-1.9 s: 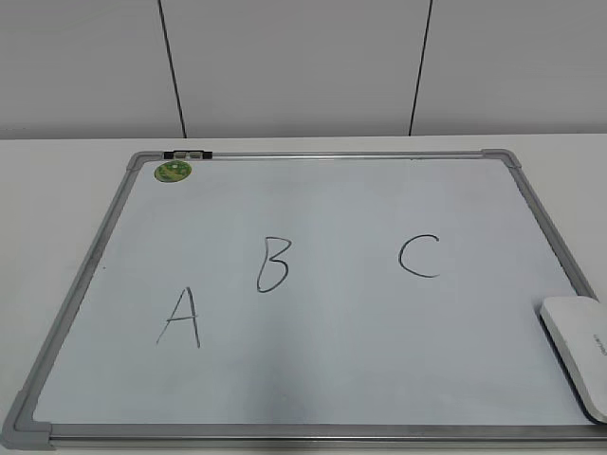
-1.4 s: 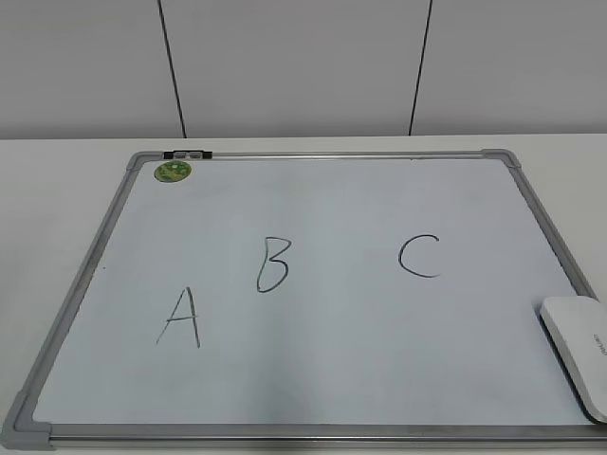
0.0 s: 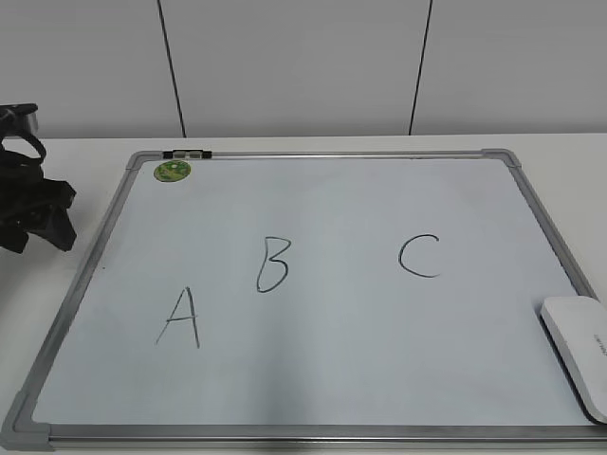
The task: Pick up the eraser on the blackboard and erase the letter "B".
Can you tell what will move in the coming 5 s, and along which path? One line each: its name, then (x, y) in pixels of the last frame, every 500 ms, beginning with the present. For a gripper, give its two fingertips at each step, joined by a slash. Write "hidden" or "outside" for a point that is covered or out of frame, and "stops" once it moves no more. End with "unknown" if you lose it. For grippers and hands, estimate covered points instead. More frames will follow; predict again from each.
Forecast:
white eraser: (591, 356) (591, 356) (591, 356) (591, 356) (591, 356) (591, 356) (591, 356) (591, 356) (591, 356) (591, 356) (598, 343)
left gripper: (20, 251)/(68, 249) (46, 250)/(83, 248) (60, 258)/(89, 257) (71, 268)/(93, 266) (81, 268)/(93, 266) stops
right gripper: outside outside outside outside outside outside outside outside (579, 358)/(605, 355) (565, 367)/(605, 362) (573, 357)/(605, 353)

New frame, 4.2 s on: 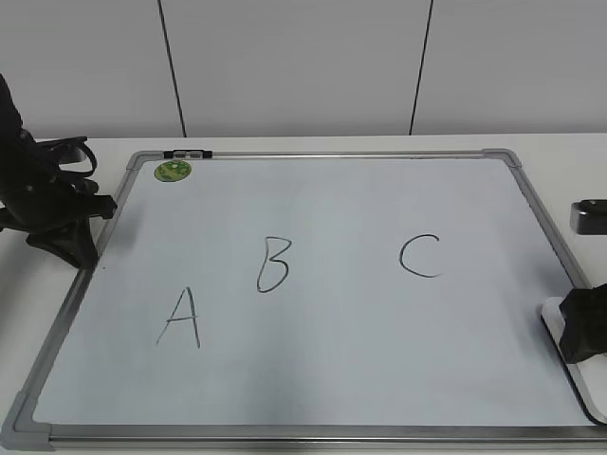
white eraser: (591, 356) (591, 356) (603, 335) (584, 245) (459, 243) (336, 241) (305, 245) (286, 257) (260, 273) (262, 272) (297, 251)
right gripper: (567, 362)/(605, 358) (565, 369)/(605, 364) (579, 350)/(605, 346) (554, 249)/(602, 244) (431, 251)/(479, 237) (312, 253)/(359, 230) (281, 256)/(326, 233) (264, 270)/(308, 243) (236, 289)/(281, 258) (238, 288)/(283, 257) (273, 263)/(318, 239)

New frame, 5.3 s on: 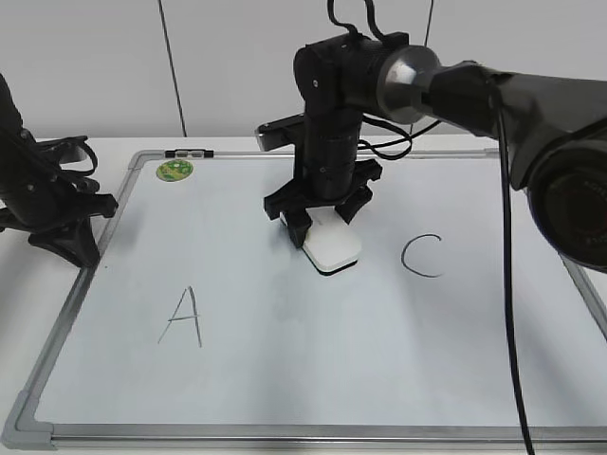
white eraser: (322, 237) (345, 133) (480, 193) (556, 235) (558, 255) (554, 259) stops
left gripper: (84, 268)/(94, 266) (84, 268)/(94, 266) (84, 268)/(94, 266) (84, 268)/(94, 266) (84, 268)/(94, 266) (85, 268)/(95, 266) (77, 268)/(95, 266) (64, 225)/(106, 221) (24, 147)/(79, 146) outside outside
right gripper: (298, 247)/(342, 227) (317, 143)/(367, 121) (450, 203)/(506, 186) (526, 243)/(586, 232) (529, 258)/(590, 253) (522, 259)/(588, 256) (527, 218)/(594, 217) (533, 168)/(600, 168) outside outside outside

